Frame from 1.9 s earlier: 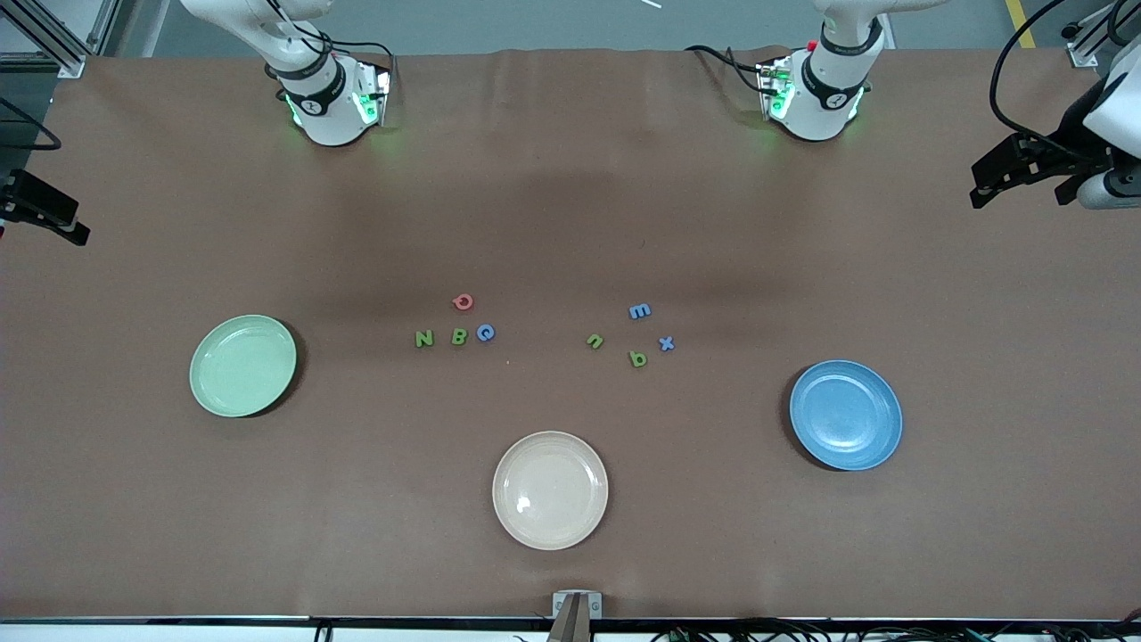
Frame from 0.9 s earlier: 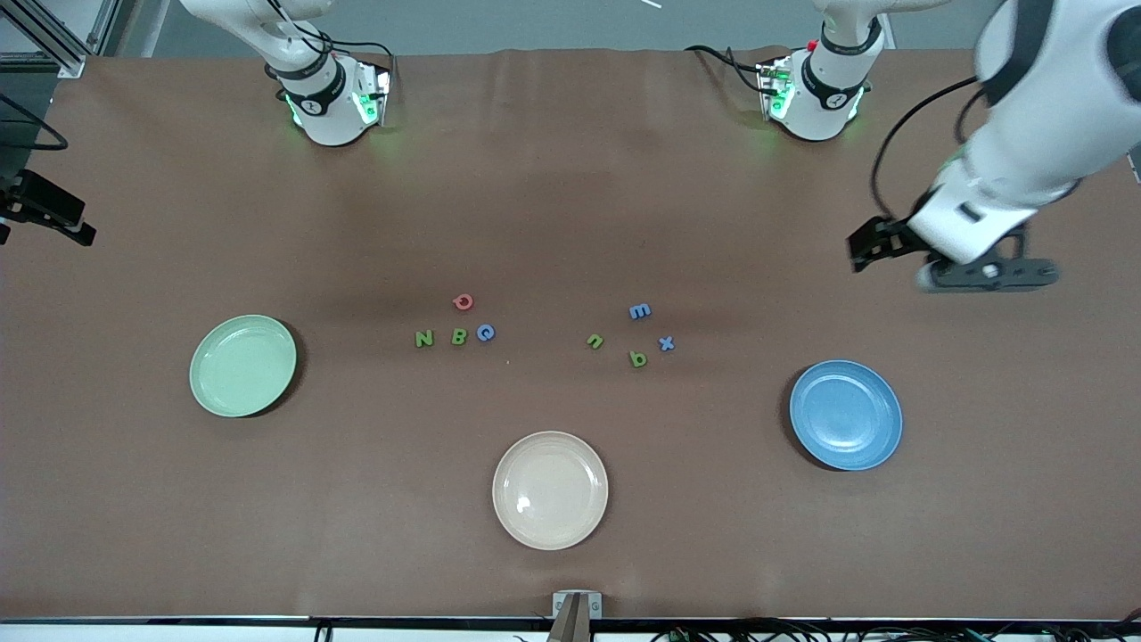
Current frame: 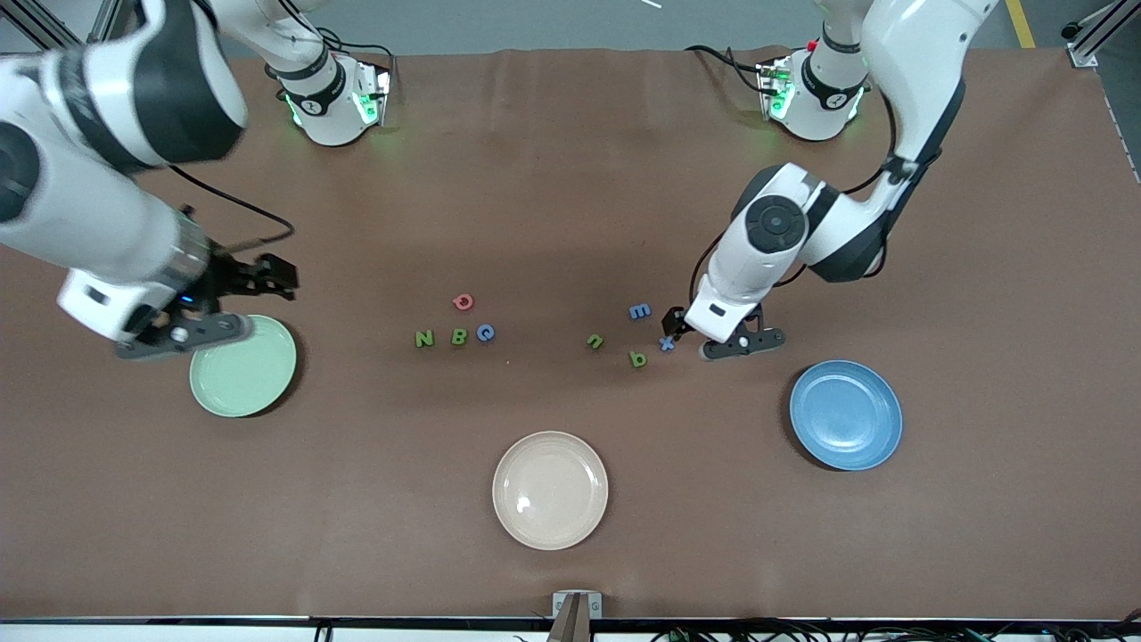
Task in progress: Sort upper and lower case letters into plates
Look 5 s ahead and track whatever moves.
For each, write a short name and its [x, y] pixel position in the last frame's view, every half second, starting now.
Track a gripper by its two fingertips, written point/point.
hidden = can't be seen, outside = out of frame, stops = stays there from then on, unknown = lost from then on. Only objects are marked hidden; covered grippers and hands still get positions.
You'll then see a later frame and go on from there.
green letter N: [424, 339] [424, 339] [424, 339] [424, 339] [424, 339] [424, 339] [406, 338] [313, 335] [239, 341] [217, 358] [219, 366]
blue letter x: [667, 342] [667, 342] hidden hidden hidden hidden hidden hidden [843, 396] stops
robot's left gripper: [677, 335]/[724, 326] [655, 345]/[692, 332] [653, 347]/[683, 337] [662, 346]/[678, 341] [673, 357]/[684, 353] [789, 396]/[801, 390] [851, 394]/[862, 388] [833, 399]/[871, 378] [711, 378]/[750, 353] [642, 369]/[677, 348] [625, 359]/[652, 344]
robot's right gripper: [218, 307]/[286, 293] [324, 331]/[378, 322] [392, 334]/[439, 325] [395, 339]/[439, 332] [401, 342]/[437, 337] [413, 346]/[434, 342] [416, 345]/[432, 342] [334, 340]/[352, 336] [218, 349]/[234, 344] [202, 366]/[217, 360] [207, 370]/[222, 364]

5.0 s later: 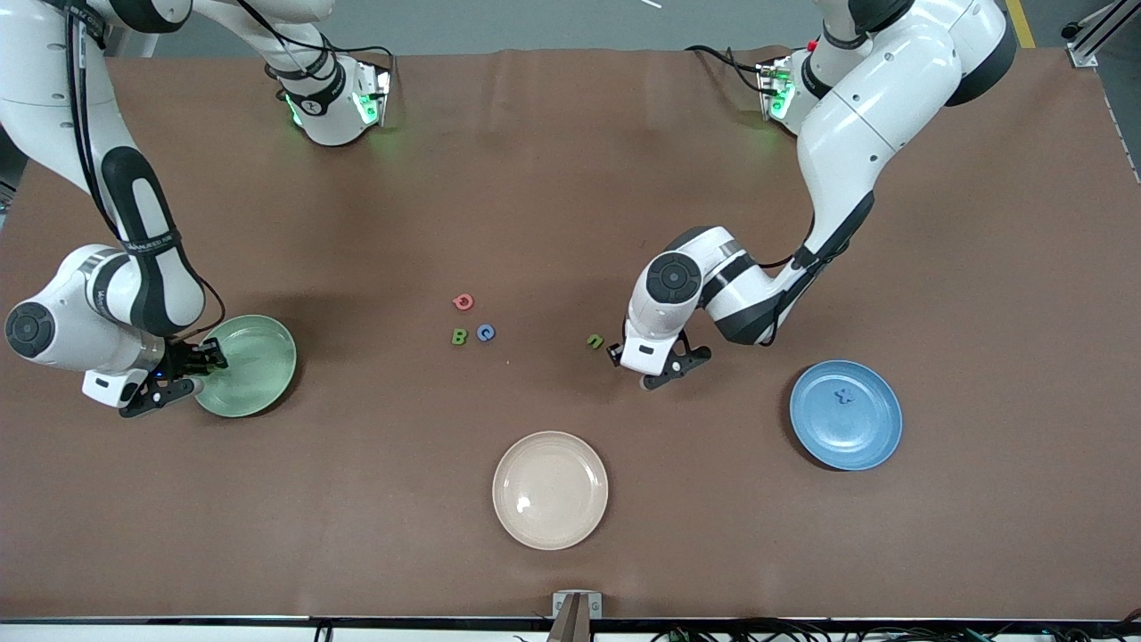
green capital letter B: [458, 337] [458, 337] [458, 337] [458, 337] [458, 337] [458, 337] [458, 337] [458, 337] [458, 337] [458, 337] [424, 336]
robot's left gripper: [625, 359]/[653, 344] [633, 361]/[656, 348] [638, 360]/[650, 353] [702, 394]/[714, 386] [816, 398]/[829, 391] [832, 399]/[850, 389] [787, 396]/[828, 369] [700, 354]/[736, 325] [631, 320]/[665, 297] [623, 317]/[653, 299] [626, 319]/[651, 304]
robot's right gripper: [206, 370]/[222, 364] [196, 373]/[228, 359] [181, 354]/[229, 339] [272, 328]/[324, 325] [379, 324]/[429, 326] [434, 329]/[474, 332] [436, 333]/[466, 336] [440, 337]/[469, 339] [444, 335]/[472, 337] stops

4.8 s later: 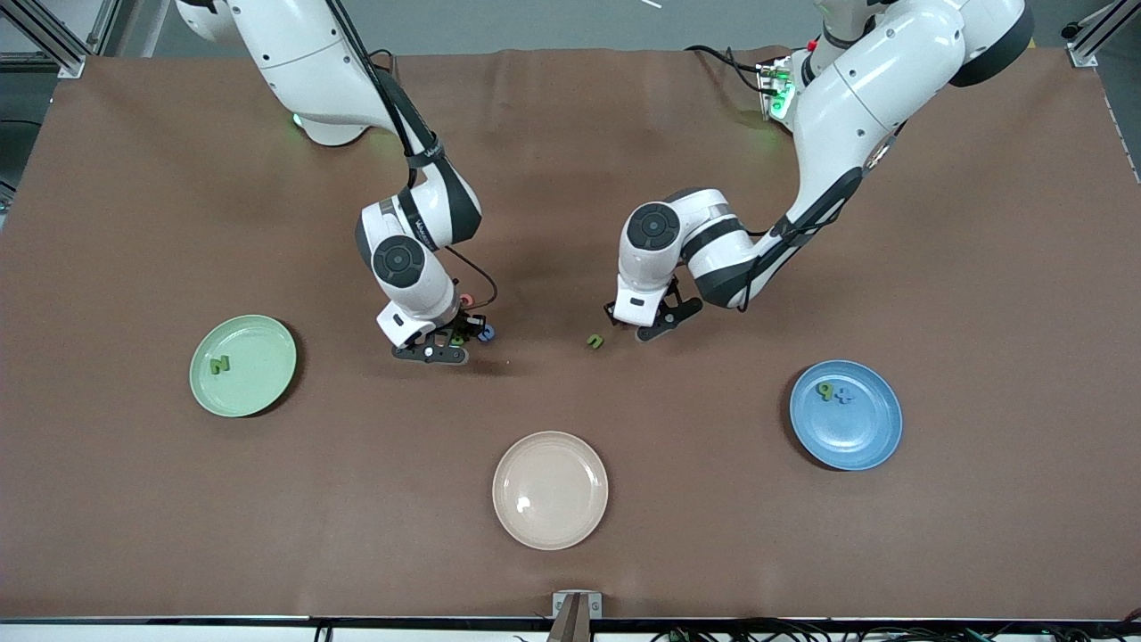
green capital letter B: [458, 337] [366, 333] [274, 332] [237, 345] [237, 351] stops
robot's left gripper: [624, 319]/[652, 302] [628, 318]/[649, 305] [632, 320]/[648, 310] [670, 364]/[686, 352] [749, 404]/[767, 395] [812, 408]/[832, 401] [858, 407]/[878, 400] [839, 406]/[876, 392] [706, 381]/[747, 359] [620, 359]/[655, 331] [588, 355]/[616, 325]
robot's right gripper: [453, 335]/[466, 336] [404, 325]/[419, 325] [261, 339]/[275, 336] [222, 355]/[235, 351] [228, 357]/[241, 353] [232, 356]/[245, 351] [230, 358]/[249, 351] [209, 350]/[253, 334] [267, 321]/[319, 314] [375, 303]/[427, 301] [426, 318]/[475, 314]

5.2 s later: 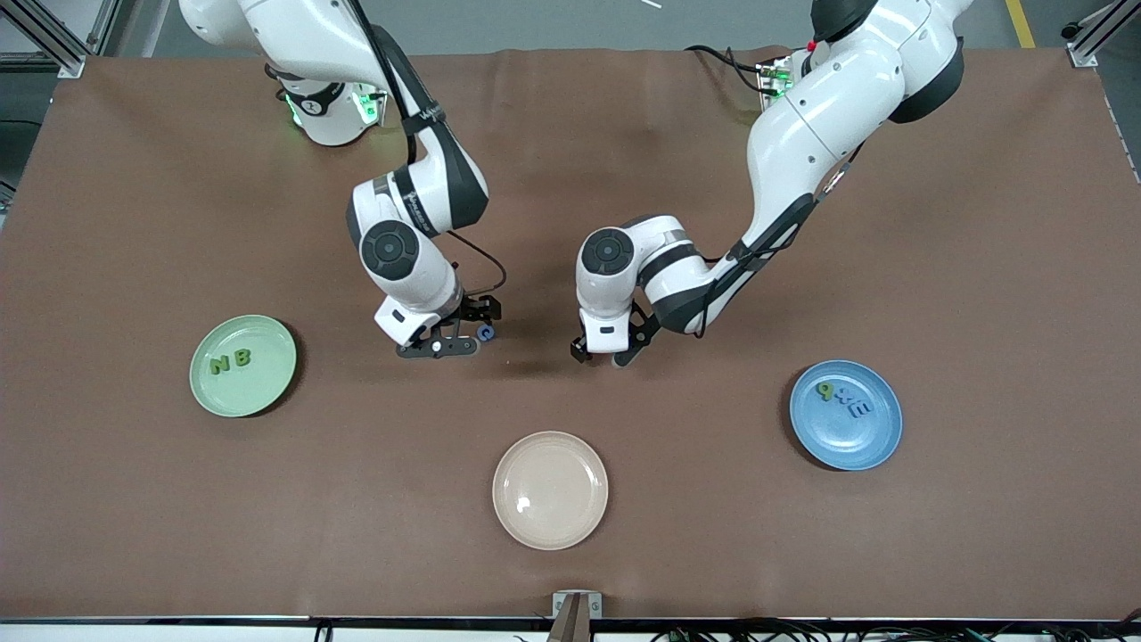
blue letter G: [485, 332] [485, 332] [485, 332] [485, 332] [485, 332] [485, 332] [414, 327] [263, 332] [243, 343] [262, 353] [267, 358]
robot's left gripper: [589, 354]/[614, 325] [594, 351]/[606, 337] [623, 374]/[632, 364] [719, 412]/[729, 402] [820, 419]/[830, 409] [827, 422]/[844, 405] [828, 433]/[868, 401] [867, 407]/[927, 387] [899, 348]/[969, 333] [909, 296]/[982, 283] [945, 221]/[1026, 211]
robot's right gripper: [441, 324]/[489, 321] [459, 333]/[503, 331] [468, 333]/[501, 331] [469, 332]/[499, 331] [475, 332]/[495, 331] [477, 333]/[493, 332] [387, 329]/[405, 327] [251, 339]/[269, 334] [232, 346]/[249, 340] [252, 357]/[267, 351] [258, 359]/[274, 353]

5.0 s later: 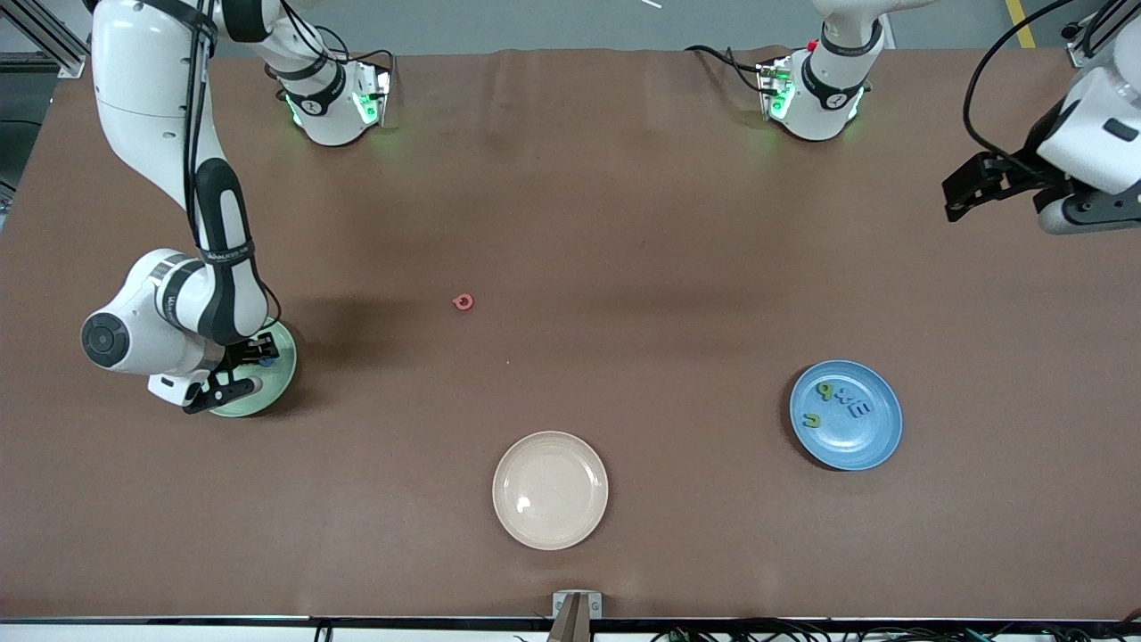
robot's left gripper: [950, 217]/[1030, 209] [967, 194]/[1045, 190] [964, 175]/[1043, 171] [967, 177]/[1046, 173] stops
robot's right gripper: [258, 359]/[274, 353] [248, 359]/[283, 345] [275, 322]/[322, 314] [374, 291]/[423, 292] [413, 295]/[459, 299] [426, 293]/[471, 299] [438, 293]/[481, 299] [448, 292]/[482, 298] [448, 297]/[478, 302] [454, 301]/[475, 304] [457, 299]/[477, 302]

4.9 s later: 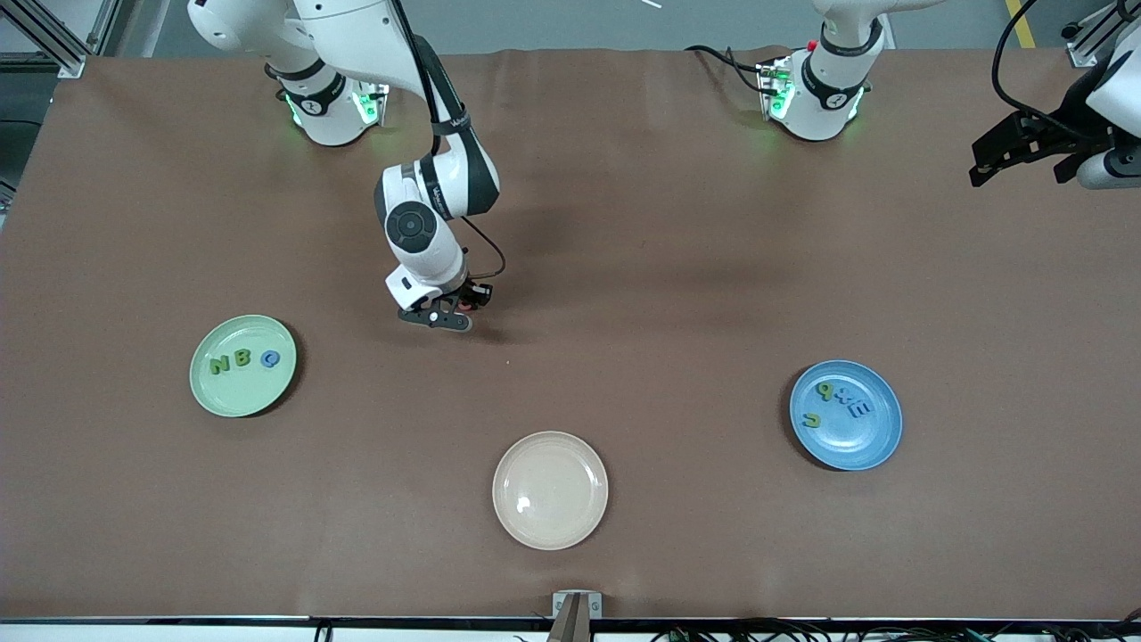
red letter Q: [463, 301] [427, 296] [281, 322] [248, 363] [250, 370] [254, 375] stops
robot's right gripper: [456, 301]/[475, 304] [415, 290]/[437, 292] [262, 330]/[286, 326] [228, 371]/[251, 365] [237, 382]/[257, 375] [241, 383]/[261, 377] [241, 380]/[277, 371] [214, 317]/[266, 312] [126, 250]/[192, 243] [98, 246]/[168, 239] [83, 245]/[155, 239]

